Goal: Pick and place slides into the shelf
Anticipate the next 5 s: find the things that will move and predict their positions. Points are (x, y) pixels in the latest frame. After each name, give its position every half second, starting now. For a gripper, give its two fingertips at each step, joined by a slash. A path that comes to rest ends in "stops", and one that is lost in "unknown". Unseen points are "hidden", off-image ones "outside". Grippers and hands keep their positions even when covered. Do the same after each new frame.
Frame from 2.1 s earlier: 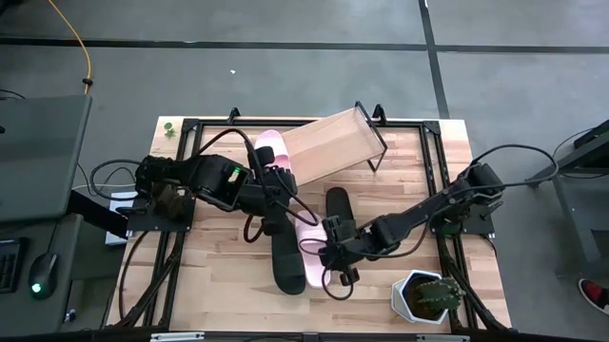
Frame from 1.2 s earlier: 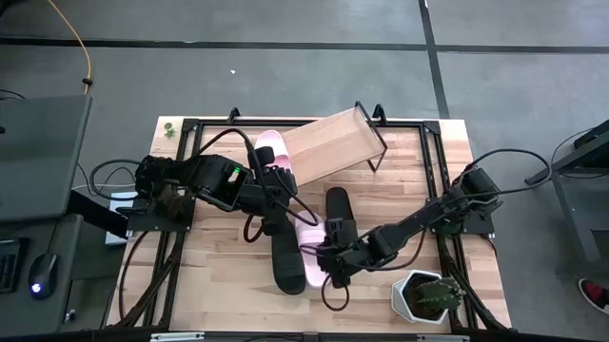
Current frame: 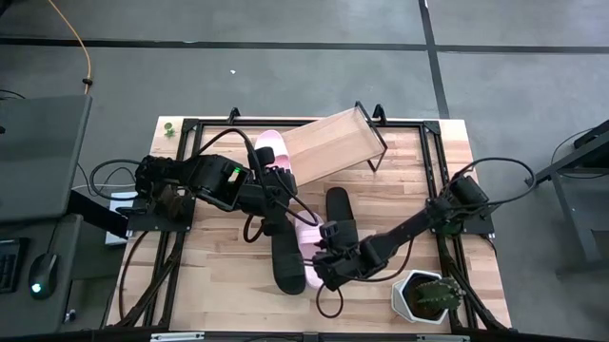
pink slide sandal: (313, 249) (313, 249) (313, 249) (313, 249) (313, 249) (314, 249) (316, 248) (318, 247) (320, 244) (322, 237) (323, 229)
robot's right gripper: (315, 252)/(314, 244) (317, 251)/(315, 238) (317, 252)/(314, 238) (314, 243)/(313, 229) (314, 242)/(313, 234) (314, 239)/(314, 238) (314, 238)/(314, 238) (316, 235)/(316, 235) (319, 229)/(319, 229) (320, 222)/(320, 222) (323, 219)/(323, 219)

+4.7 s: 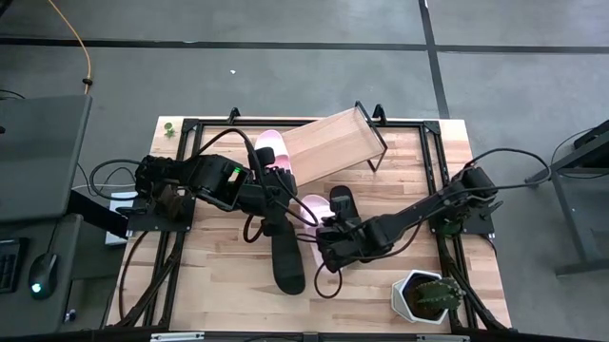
pink slide sandal: (323, 234) (323, 227) (323, 219) (323, 205) (323, 185) (321, 169) (318, 156) (314, 153) (311, 155) (307, 157) (304, 160)
robot's left gripper: (289, 183)/(292, 195) (289, 183)/(292, 195) (289, 183)/(292, 195) (289, 183)/(292, 195) (286, 175)/(288, 188) (273, 165)/(276, 178) stops
robot's right gripper: (322, 220)/(322, 220) (323, 217)/(323, 217) (323, 211)/(323, 211) (323, 190)/(323, 190) (324, 170)/(324, 170) (318, 154)/(318, 154) (318, 139)/(318, 139) (315, 136)/(315, 136) (310, 137)/(310, 137) (304, 143)/(304, 143) (302, 145)/(302, 145)

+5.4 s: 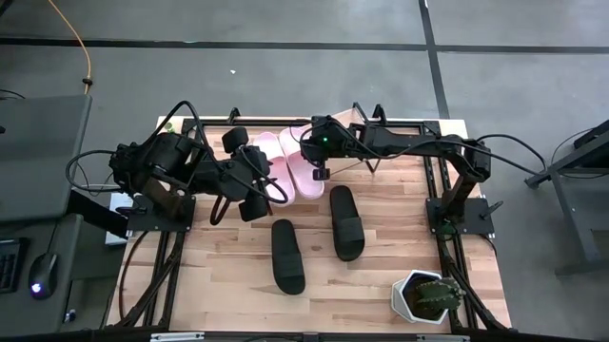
robot's left gripper: (272, 165)/(276, 178) (272, 165)/(276, 178) (272, 165)/(276, 178) (272, 165)/(275, 178) (273, 168)/(277, 181) (277, 174)/(280, 187) (277, 179)/(279, 192) (277, 188)/(278, 201) stops
robot's right gripper: (301, 151)/(301, 150) (301, 154)/(301, 147) (304, 153)/(303, 145) (308, 161)/(308, 152) (320, 188)/(318, 179) (329, 221)/(327, 212) (338, 248)/(335, 239) (343, 246)/(340, 238) (343, 242)/(342, 234) (345, 252)/(344, 244) (342, 261)/(341, 253)

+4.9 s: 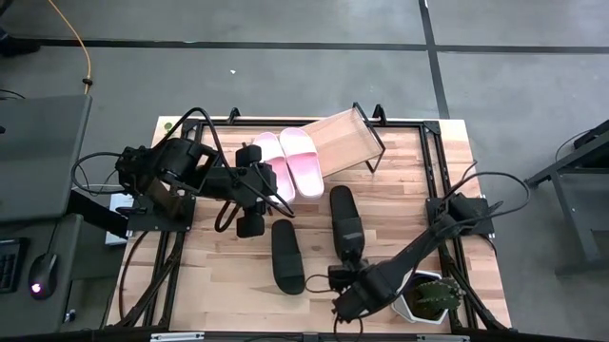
robot's right gripper: (343, 261)/(342, 252) (340, 264)/(341, 256) (344, 261)/(345, 253) (353, 251)/(354, 244) (348, 245)/(350, 238) (343, 250)/(344, 243) (349, 245)/(351, 238) (348, 241)/(350, 235) (346, 235)/(348, 228) (346, 234)/(346, 233) (346, 234)/(346, 234)

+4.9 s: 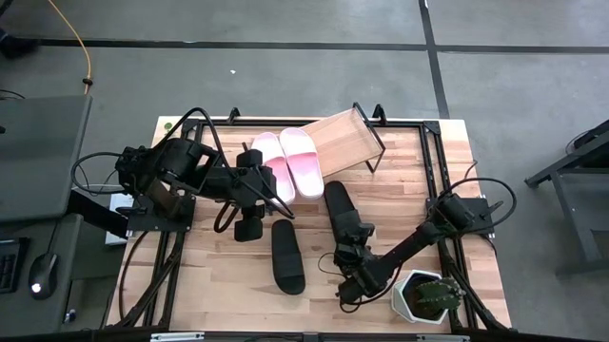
black slide sandal: (344, 219) (339, 229) (341, 244) (344, 245) (342, 241) (345, 241) (348, 233) (351, 225) (349, 203) (347, 181) (350, 152)
robot's right gripper: (346, 234)/(346, 234) (344, 240)/(344, 240) (350, 246)/(350, 246) (353, 246)/(353, 246) (353, 243)/(353, 243) (357, 241)/(357, 241) (361, 233)/(361, 233) (369, 225)/(369, 225) (371, 210)/(371, 210) (366, 183)/(366, 183) (366, 159)/(366, 159)

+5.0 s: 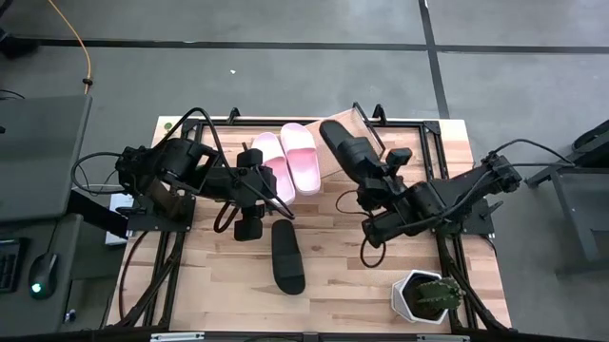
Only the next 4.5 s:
black slide sandal: (350, 152) (355, 144) (359, 134) (362, 130) (365, 129) (367, 128) (367, 128) (370, 131) stops
robot's right gripper: (366, 159)/(366, 159) (367, 147)/(367, 147) (370, 137)/(370, 137) (353, 123)/(353, 123) (345, 104)/(345, 104) (358, 113)/(358, 113) (358, 114)/(358, 114) (368, 125)/(368, 125) (368, 138)/(368, 138) (371, 144)/(371, 143)

